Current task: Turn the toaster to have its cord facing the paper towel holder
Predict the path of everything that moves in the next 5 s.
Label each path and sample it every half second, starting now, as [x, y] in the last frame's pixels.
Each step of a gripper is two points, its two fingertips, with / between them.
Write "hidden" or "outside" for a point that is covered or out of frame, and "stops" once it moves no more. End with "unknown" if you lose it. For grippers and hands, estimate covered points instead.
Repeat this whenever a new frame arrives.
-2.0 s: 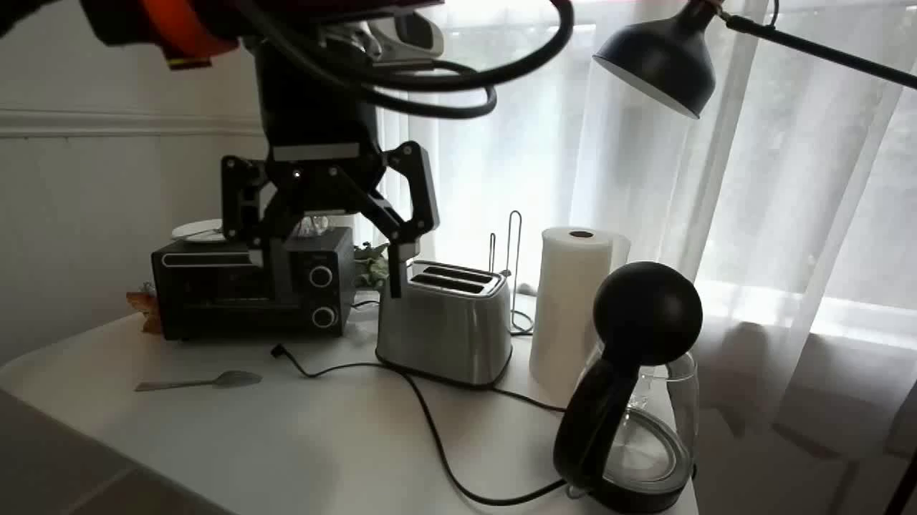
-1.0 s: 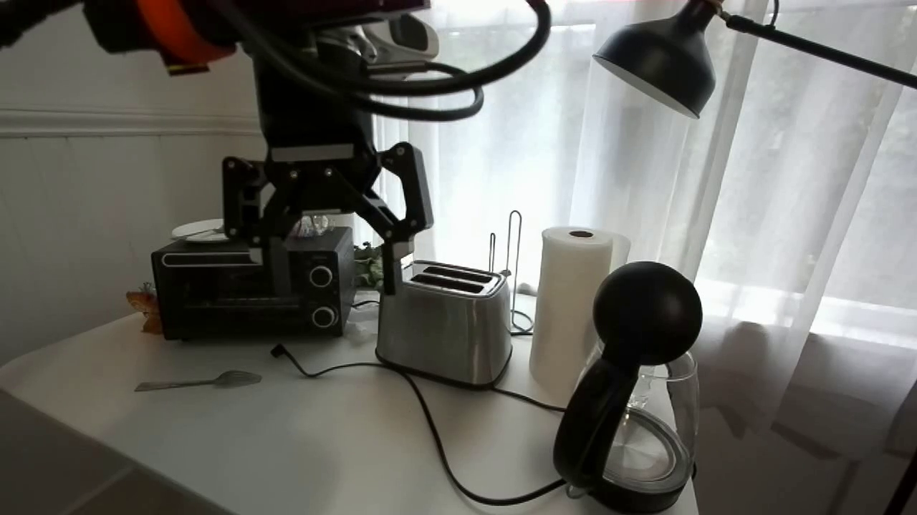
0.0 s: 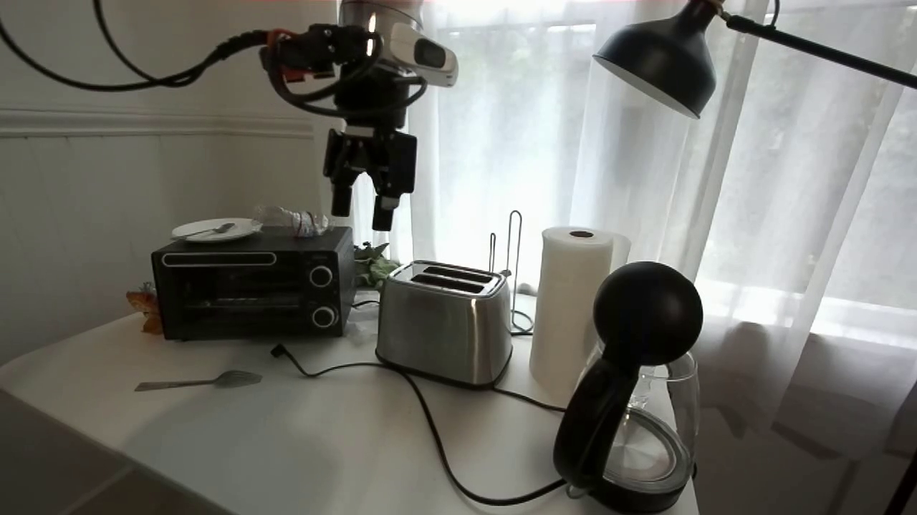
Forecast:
gripper: [381, 230]/[344, 218] [411, 231]/[395, 211] [415, 230]/[402, 209] [396, 233]/[390, 215] [396, 241]/[404, 225] [419, 257]/[432, 242] [433, 263]/[447, 249] [440, 271]/[454, 257] [444, 280]/[456, 269] stops

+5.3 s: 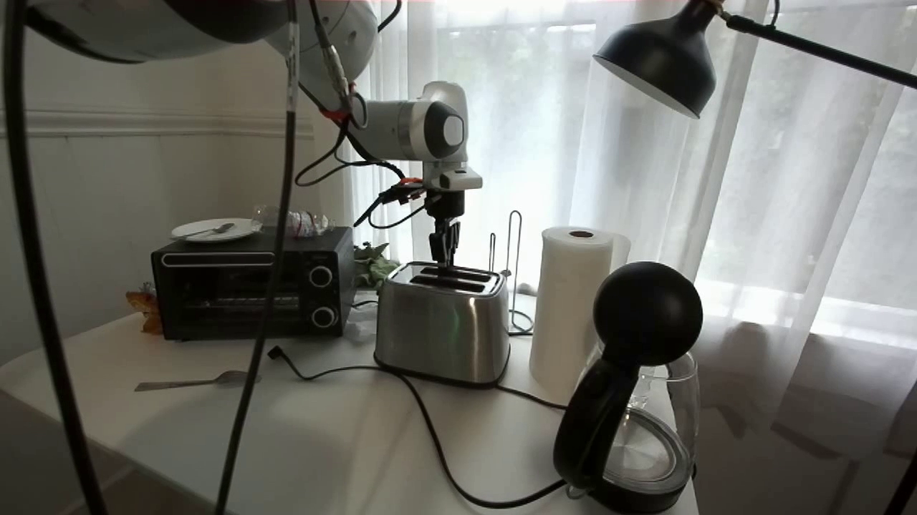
stainless steel toaster: [443, 325] [444, 323] [440, 326] [437, 328] [434, 331] [434, 336] [435, 338] [441, 339] [449, 339] [452, 339] [457, 340]
gripper: [445, 278]/[450, 272] [443, 277]/[445, 271] [430, 276]/[428, 270] [424, 276]/[417, 270] [418, 278]/[408, 273] [419, 288]/[408, 283] [417, 290]/[406, 285] [424, 290]/[410, 286] [430, 291]/[412, 288] [431, 291]/[412, 288] [436, 295]/[417, 293]

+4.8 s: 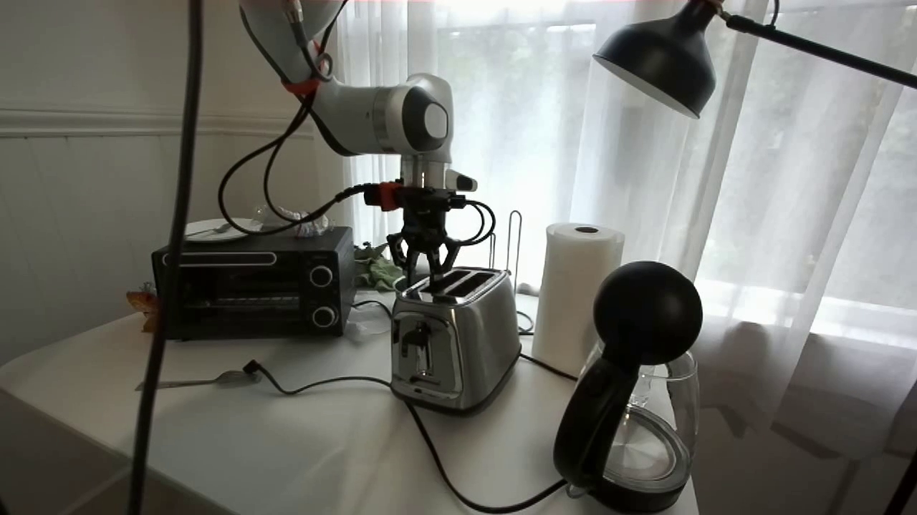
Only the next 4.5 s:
gripper: [433, 294]/[414, 291] [440, 296]/[420, 295] [441, 297]/[421, 296] [430, 297]/[411, 293] [421, 298]/[403, 292] [433, 289]/[415, 284] [451, 288]/[433, 284] [459, 280]/[430, 275] [453, 266]/[413, 262] [440, 246]/[397, 242]

